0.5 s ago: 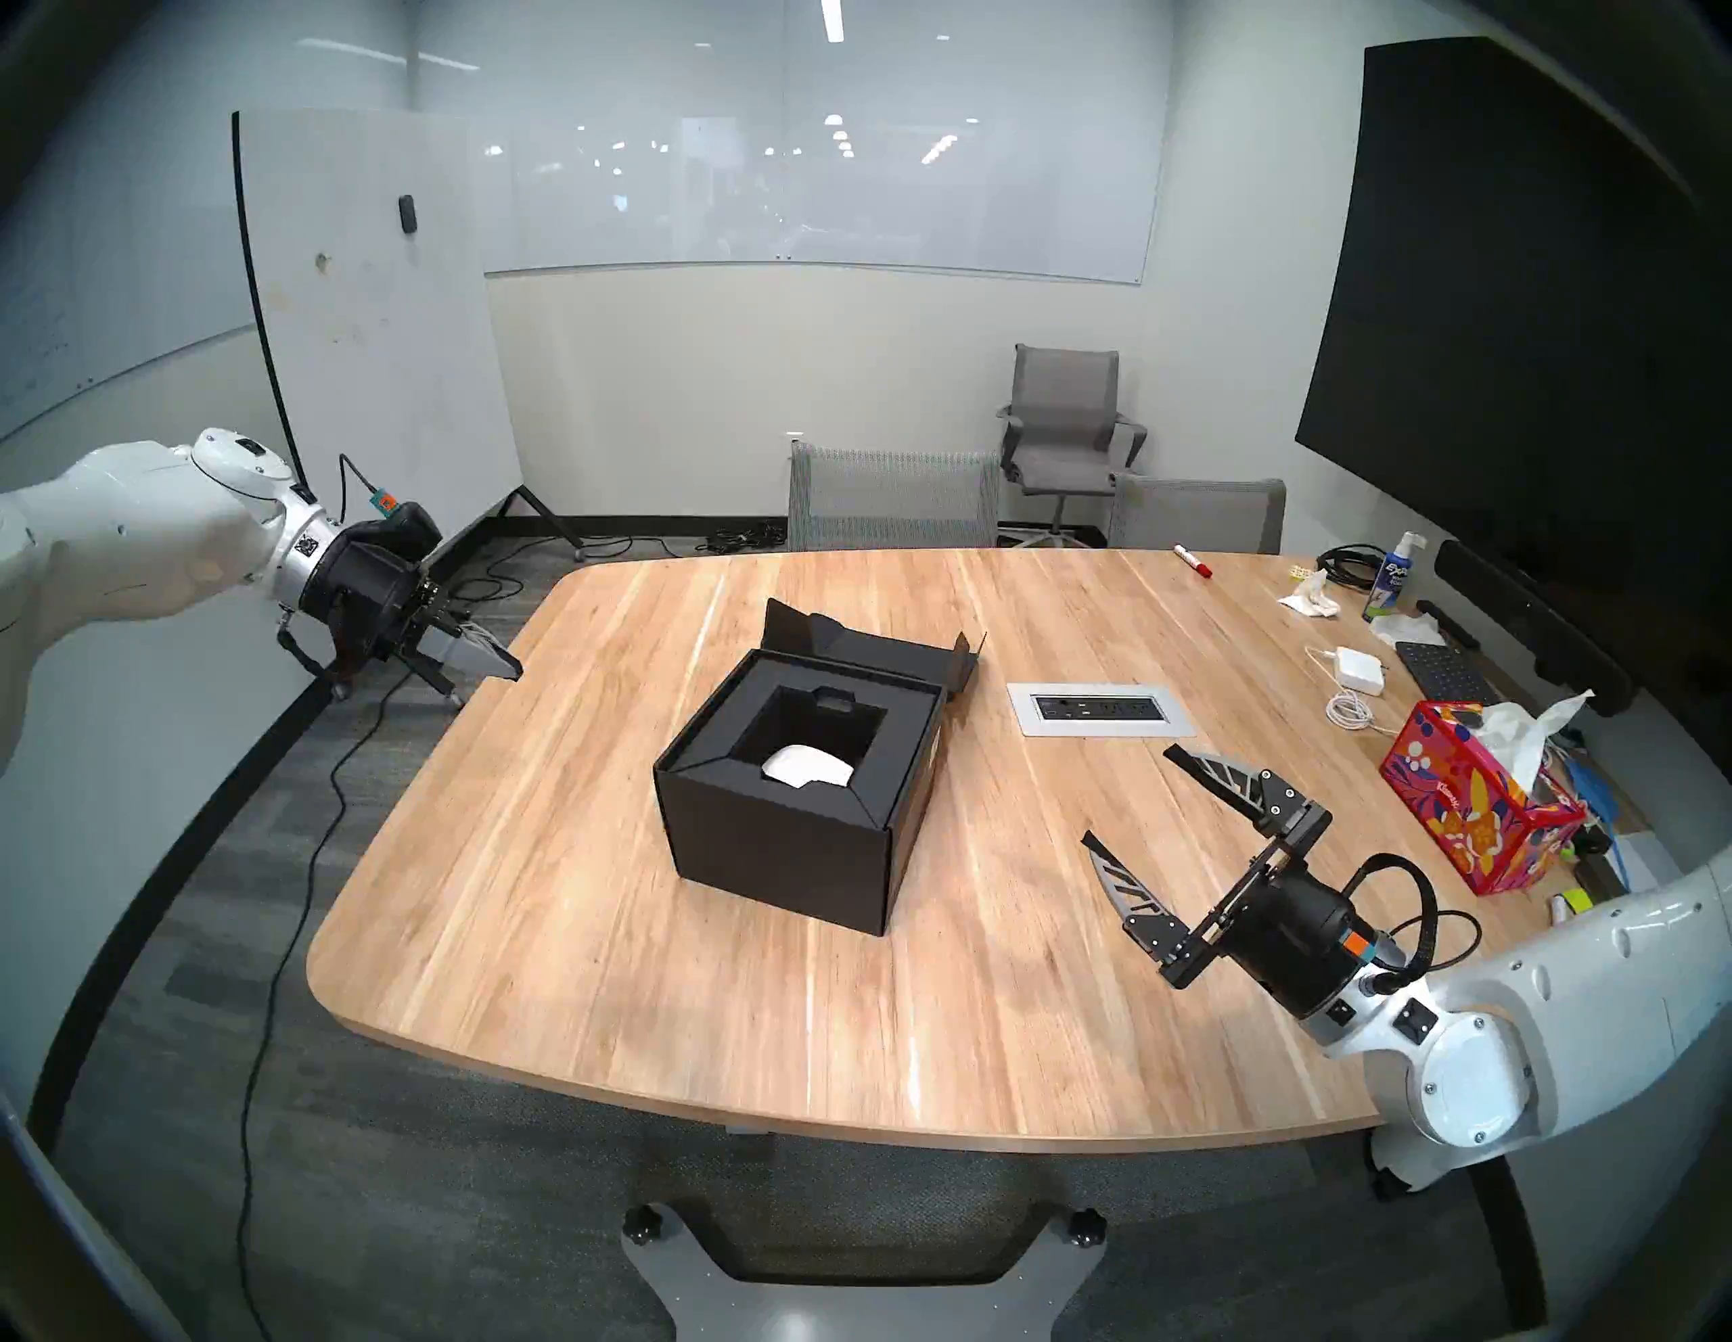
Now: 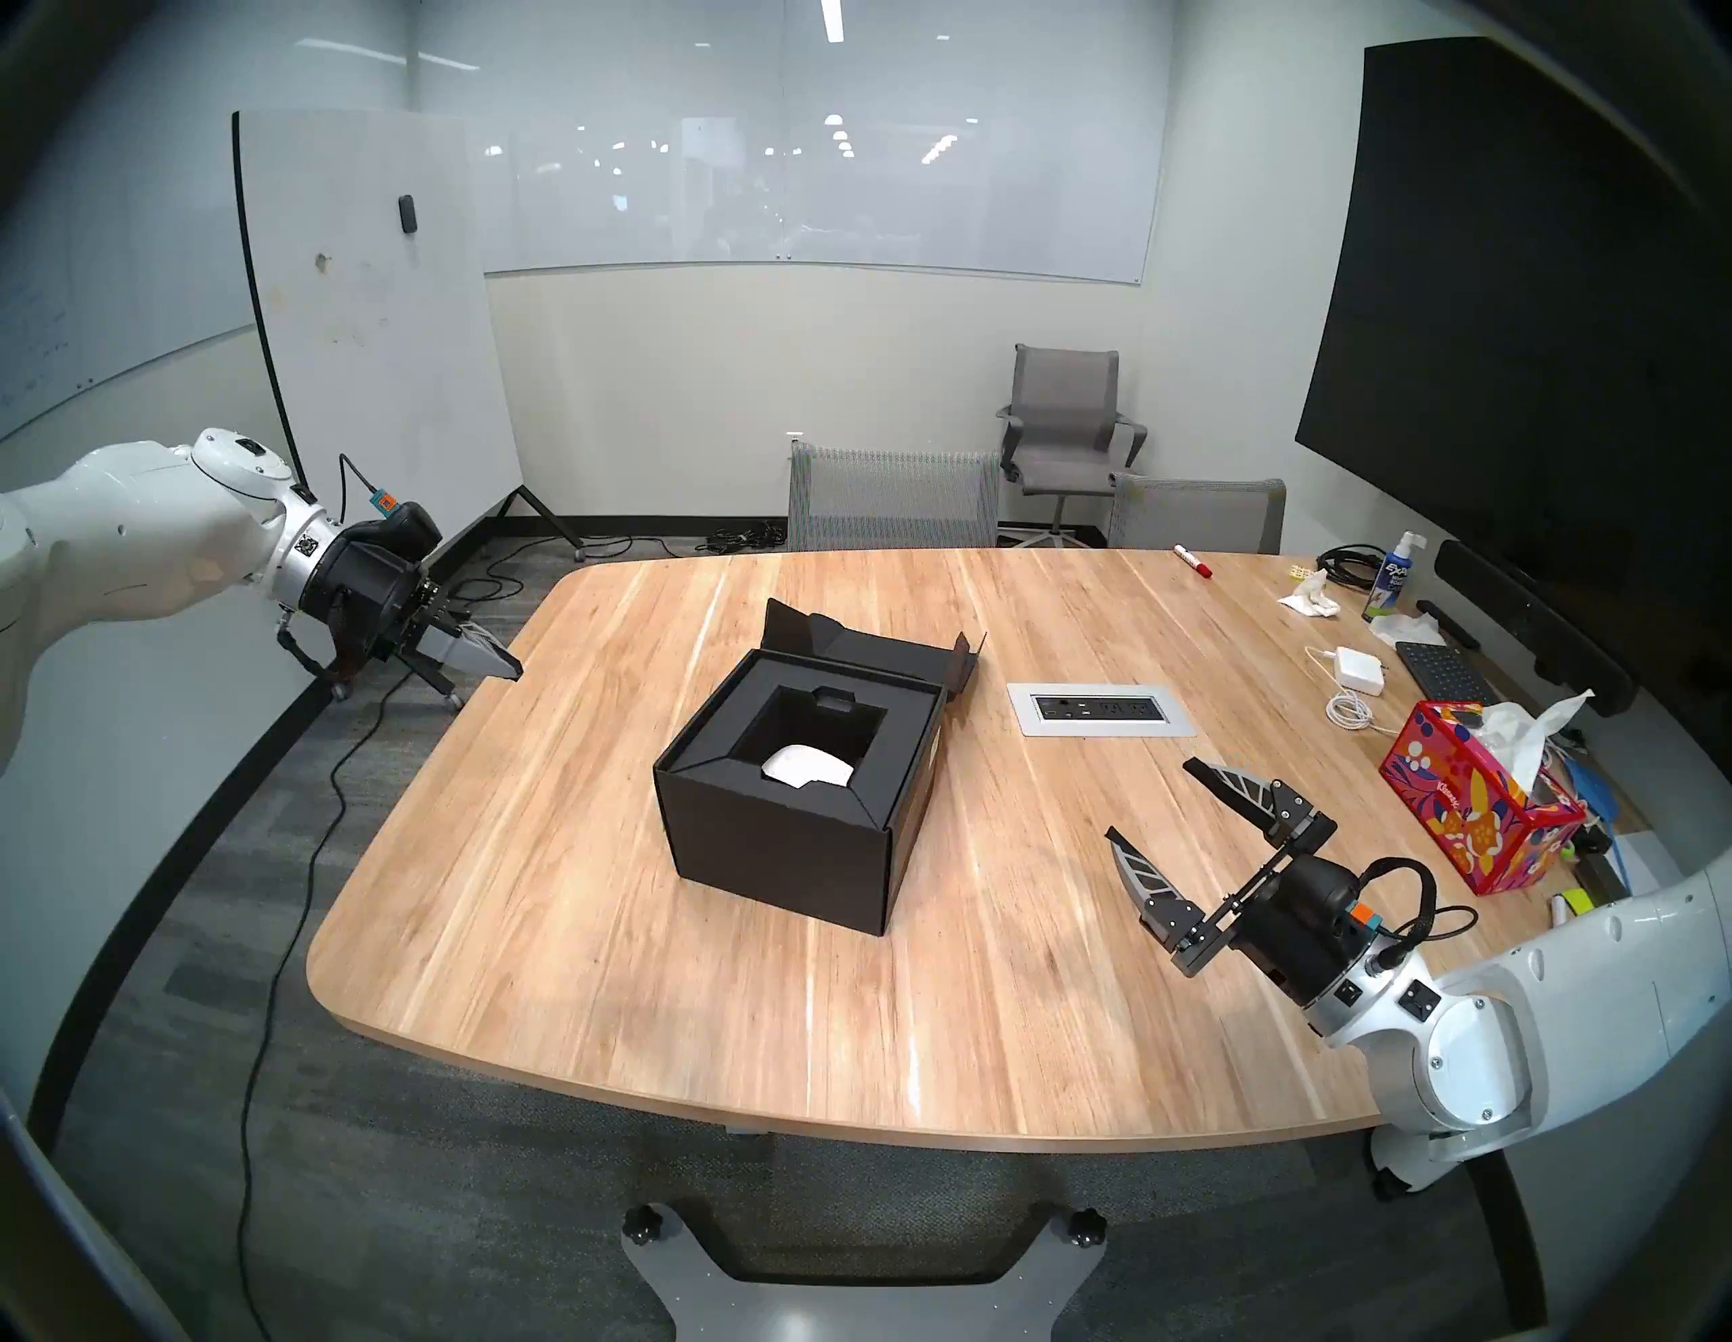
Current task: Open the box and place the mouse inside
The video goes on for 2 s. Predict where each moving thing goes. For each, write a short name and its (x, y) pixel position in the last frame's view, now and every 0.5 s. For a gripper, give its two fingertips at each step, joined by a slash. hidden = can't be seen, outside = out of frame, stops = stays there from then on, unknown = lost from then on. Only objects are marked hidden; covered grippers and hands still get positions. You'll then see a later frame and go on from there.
robot's right gripper: (1181, 766)/(1110, 829) (1168, 757)/(1102, 815) (1135, 751)/(1077, 812) (1114, 753)/(1060, 813) (1108, 752)/(1054, 811)

